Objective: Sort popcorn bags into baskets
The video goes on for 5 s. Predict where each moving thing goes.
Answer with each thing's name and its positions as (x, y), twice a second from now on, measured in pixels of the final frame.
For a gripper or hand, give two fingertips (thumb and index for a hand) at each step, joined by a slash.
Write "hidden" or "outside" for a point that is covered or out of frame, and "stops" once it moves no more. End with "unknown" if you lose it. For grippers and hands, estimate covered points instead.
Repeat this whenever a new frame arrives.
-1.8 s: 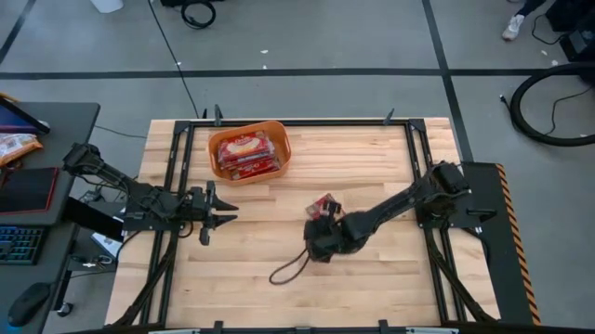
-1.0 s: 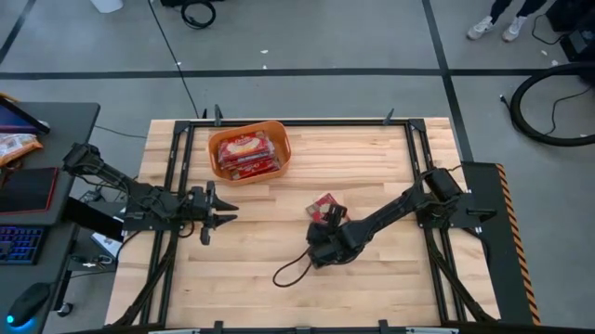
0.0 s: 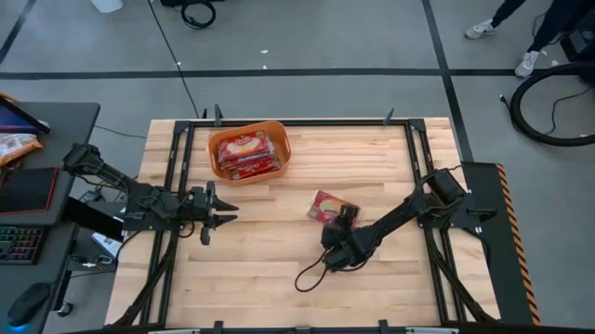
red popcorn bag: (333, 211) (334, 211) (323, 213) (301, 208) (282, 200) (263, 186) (252, 159) (247, 148) stops
robot's left gripper: (239, 209)/(238, 216) (239, 209)/(238, 216) (239, 209)/(238, 216) (230, 211)/(228, 219) (219, 206)/(217, 214) (216, 219)/(213, 226) (213, 226)/(208, 234) (213, 230)/(208, 238) (213, 230)/(208, 237) (216, 226)/(211, 233) (216, 226)/(211, 233)
robot's right gripper: (334, 228)/(336, 219) (337, 226)/(337, 223) (327, 225)/(327, 224) (307, 221)/(307, 220) (289, 217)/(289, 216) (271, 198)/(271, 197) (261, 165)/(261, 164) (256, 152)/(256, 151) (254, 147)/(254, 146) (256, 147)/(257, 141) (260, 151)/(261, 145)

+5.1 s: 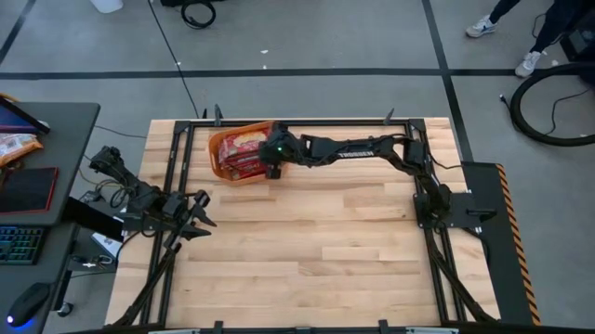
robot's left gripper: (216, 226)/(212, 233) (216, 226)/(212, 233) (216, 226)/(212, 234) (217, 228)/(213, 235) (219, 223)/(215, 230) (218, 222)/(214, 229) (216, 219)/(212, 227) (214, 217)/(212, 226) (207, 211)/(206, 220) stops
robot's right gripper: (260, 151)/(261, 145) (263, 150)/(264, 144) (289, 166)/(290, 161) (314, 172)/(316, 169) (338, 171)/(340, 169) (356, 175)/(357, 172) (370, 172)/(371, 170) (373, 175)/(373, 173) stops

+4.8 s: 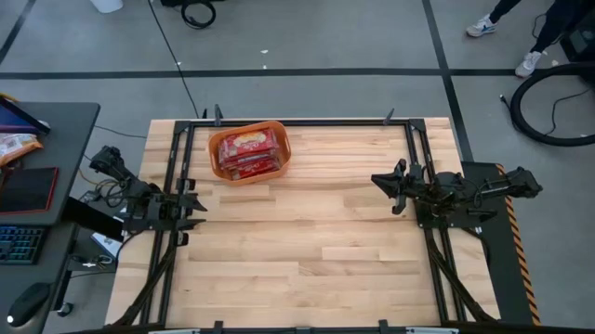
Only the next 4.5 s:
human hand: outside outside outside outside outside outside outside (3, 311)/(26, 285) (3, 312)/(26, 287) (0, 294)/(17, 275)

